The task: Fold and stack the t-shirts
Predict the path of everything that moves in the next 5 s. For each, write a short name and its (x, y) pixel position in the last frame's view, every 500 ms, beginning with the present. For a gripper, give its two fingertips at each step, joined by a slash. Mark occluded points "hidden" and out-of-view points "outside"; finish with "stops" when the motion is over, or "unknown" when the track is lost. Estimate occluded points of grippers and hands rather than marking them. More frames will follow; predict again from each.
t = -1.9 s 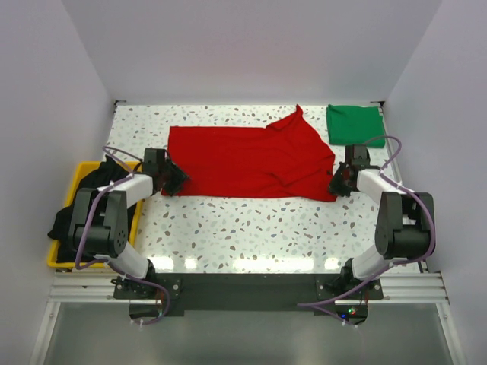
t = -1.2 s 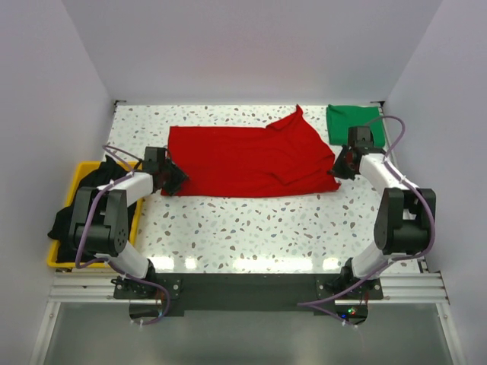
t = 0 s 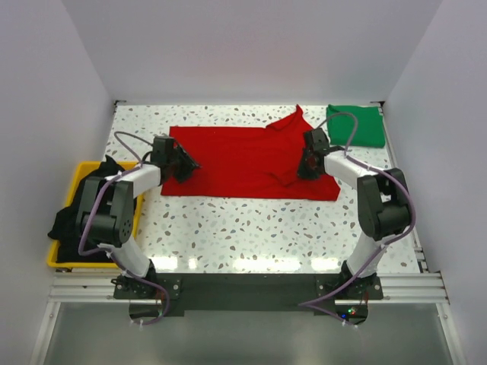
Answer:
red t-shirt: (253, 160) (251, 167) (249, 188) (244, 193) (244, 193) (244, 193) (244, 193) (244, 193) (244, 193) (244, 192) (246, 187)
robot's left gripper: (193, 173)/(200, 166) (190, 189)/(195, 181) (181, 210)/(188, 202) (173, 169)/(182, 160) (160, 163)/(167, 157) (159, 154)/(165, 150) (160, 154)/(160, 154) (161, 154)/(161, 154) (162, 154)/(162, 154) (163, 153)/(163, 153) (166, 150)/(166, 150)
robot's right gripper: (299, 176)/(301, 177) (299, 187)/(301, 188) (304, 217)/(307, 218) (292, 156)/(299, 159) (289, 139)/(295, 142) (287, 131)/(293, 134) (288, 130)/(294, 133) (290, 129)/(296, 131) (291, 133)/(297, 136) (296, 135)/(296, 135) (303, 119)/(303, 119)

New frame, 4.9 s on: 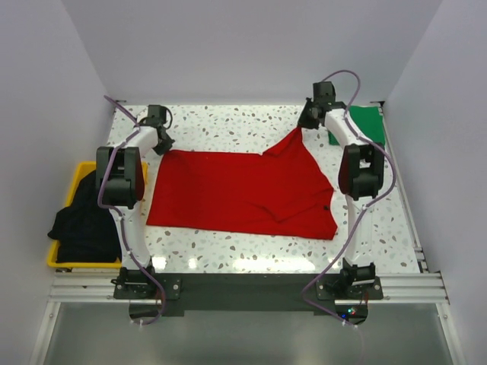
red t-shirt: (245, 190) (250, 179) (249, 183) (248, 188) (248, 192) stops
robot's left gripper: (166, 151)/(166, 151) (163, 148)/(163, 148) (162, 142)/(162, 142) (161, 161)/(161, 161) (160, 173)/(160, 173) (158, 176)/(158, 176) (157, 183)/(158, 183) (155, 180)/(164, 172) (175, 179)/(183, 174) (181, 170)/(188, 165) (183, 176)/(190, 171)
robot's right gripper: (300, 125)/(300, 125) (308, 112)/(308, 112) (312, 127)/(312, 127) (315, 162)/(315, 162) (319, 174)/(319, 174) (324, 176)/(324, 176) (324, 191)/(324, 191) (320, 192)/(328, 197) (314, 178)/(323, 182) (314, 160)/(320, 163) (318, 163)/(318, 163)

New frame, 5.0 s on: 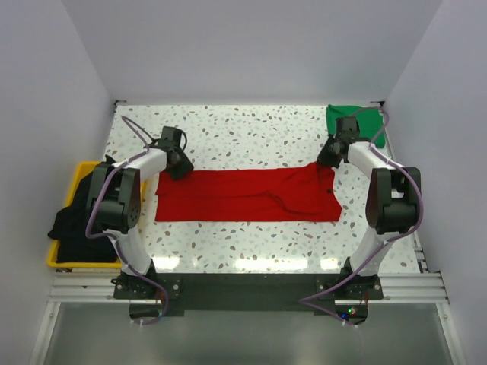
red t-shirt: (249, 194) (249, 194) (249, 194) (249, 194) (249, 194) (249, 194) (249, 193) (250, 191) (254, 191) (261, 192) (261, 192)
robot's left gripper: (183, 176)/(190, 171) (184, 176)/(190, 171) (184, 175)/(190, 170) (184, 175)/(190, 170) (183, 174)/(189, 170) (180, 167)/(189, 160) (188, 192)/(191, 191) (201, 204)/(202, 204) (235, 225)/(237, 225) (266, 218)/(271, 218) (256, 226)/(257, 226)
robot's right gripper: (318, 163)/(318, 163) (318, 163)/(323, 166) (314, 165)/(320, 168) (321, 168)/(321, 168) (328, 175)/(328, 175) (326, 176)/(331, 179) (306, 175)/(312, 178) (303, 180)/(309, 182) (281, 140)/(287, 141) (264, 131)/(276, 133) (278, 131)/(285, 133)

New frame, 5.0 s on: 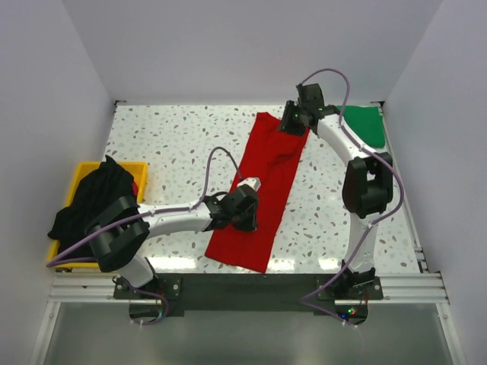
red t-shirt: (261, 192) (261, 192) (264, 178) (264, 176) (264, 176) (264, 176) (264, 176) (264, 177) (264, 180) (263, 180) (263, 167)
robot's left gripper: (256, 226)/(256, 226) (254, 234)/(254, 234) (273, 217)/(273, 217) (268, 206)/(271, 207) (233, 229)/(239, 230) (228, 241)/(234, 242) (232, 243)/(236, 243) (233, 245)/(234, 245) (236, 250)/(236, 250) (236, 250)/(236, 250) (245, 201)/(245, 201)
robot's right gripper: (278, 131)/(285, 133) (279, 153)/(282, 154) (270, 133)/(276, 134) (275, 132)/(284, 137) (289, 218)/(299, 222) (294, 238)/(304, 241) (291, 244)/(300, 247) (290, 246)/(293, 248) (291, 250)/(291, 250) (294, 244)/(294, 244) (280, 193)/(280, 193)

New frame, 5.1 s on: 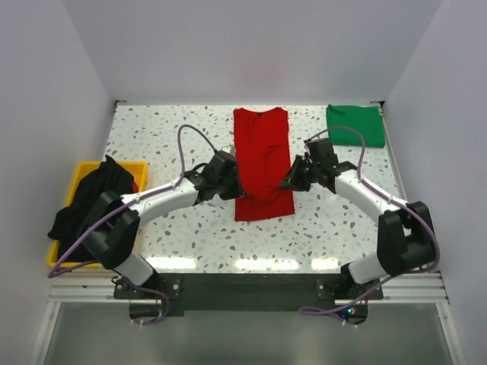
red t-shirt: (263, 164) (263, 156) (263, 154) (263, 153) (263, 153) (263, 153) (263, 154) (262, 158) (258, 175) (258, 193) (262, 194)
robot's left gripper: (244, 194)/(244, 194) (239, 165)/(239, 165) (238, 152)/(238, 152) (227, 152)/(238, 149) (248, 152)/(248, 152) (257, 149)/(257, 149) (251, 152)/(251, 152) (246, 158)/(246, 158) (240, 180)/(240, 180) (235, 199)/(235, 199) (238, 190)/(238, 190)
robot's right gripper: (280, 186)/(280, 186) (285, 165)/(285, 165) (285, 152)/(285, 152) (286, 146)/(291, 152) (273, 145)/(274, 146) (264, 147)/(264, 147) (264, 148)/(265, 148) (264, 153)/(265, 153) (258, 171)/(258, 171) (259, 187)/(260, 187) (273, 182)/(276, 182)

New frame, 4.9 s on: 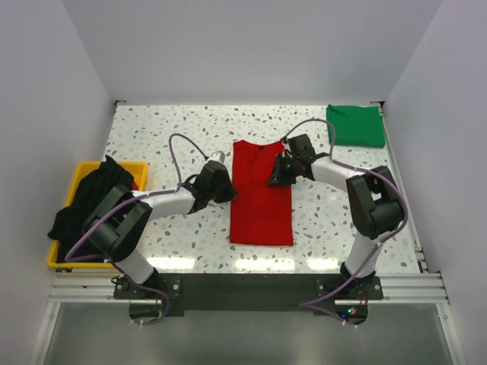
robot's left gripper: (237, 194)/(237, 194) (240, 188)/(240, 188) (235, 189)/(235, 189) (236, 189)/(236, 189) (228, 181)/(234, 180) (233, 230)/(235, 229) (232, 240)/(234, 240) (224, 242)/(231, 241) (228, 243)/(234, 242) (232, 245)/(232, 245) (229, 253)/(229, 253)
robot's right gripper: (268, 184)/(270, 184) (280, 190)/(283, 191) (286, 195)/(288, 196) (290, 193)/(292, 194) (294, 201)/(298, 202) (279, 230)/(283, 231) (286, 247)/(290, 249) (290, 249)/(296, 251) (287, 247)/(293, 250) (288, 246)/(289, 247) (289, 252)/(289, 252)

